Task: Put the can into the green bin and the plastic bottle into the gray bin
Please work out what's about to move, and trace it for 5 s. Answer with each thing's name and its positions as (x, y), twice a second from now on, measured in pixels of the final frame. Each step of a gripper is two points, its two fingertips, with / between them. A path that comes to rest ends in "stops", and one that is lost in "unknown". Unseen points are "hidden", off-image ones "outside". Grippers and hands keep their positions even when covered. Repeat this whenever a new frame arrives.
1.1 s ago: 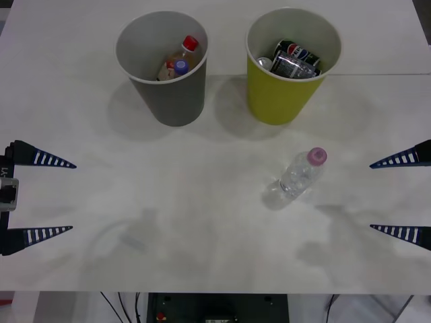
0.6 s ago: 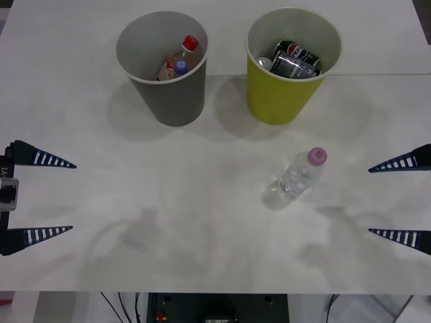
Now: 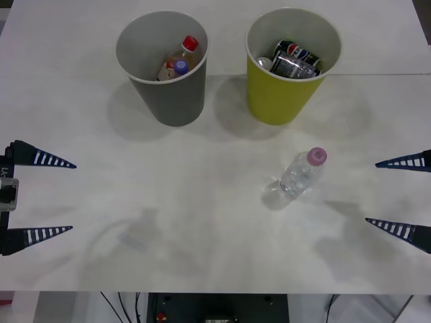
clear plastic bottle with pink cap: (298, 176) (298, 176) (298, 176) (298, 176) (298, 177) (299, 178) (304, 180) (312, 178) (319, 167) (308, 137) (282, 94)
right gripper: (375, 165)/(365, 219) (366, 164)/(350, 213) (345, 161)/(327, 205) (319, 157)/(300, 196) (301, 156)/(283, 190) (292, 159)/(278, 187) (293, 164)/(283, 184) (298, 167)/(291, 182) (302, 159)/(297, 173) (288, 134)/(284, 144) (261, 93)/(257, 102)

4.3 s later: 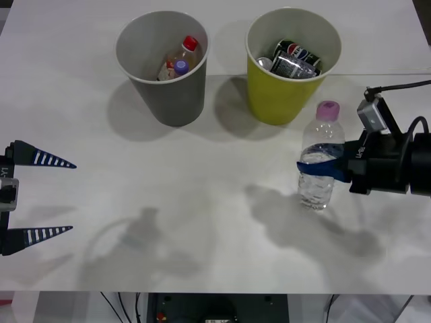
clear plastic bottle with pink cap: (321, 157) (294, 114) (268, 71) (233, 31) (181, 4) (148, 5) (139, 40) (141, 68) (150, 75) (158, 83) (162, 87)
right gripper: (301, 153)/(297, 164) (274, 112)/(270, 121) (247, 71)/(243, 79) (211, 32)/(207, 37) (161, 0)/(157, 1) (130, 0)/(124, 0) (118, 0)/(109, 5) (142, 10)/(129, 26) (199, 31)/(186, 63) (256, 52)/(243, 99) (307, 81)/(298, 139)

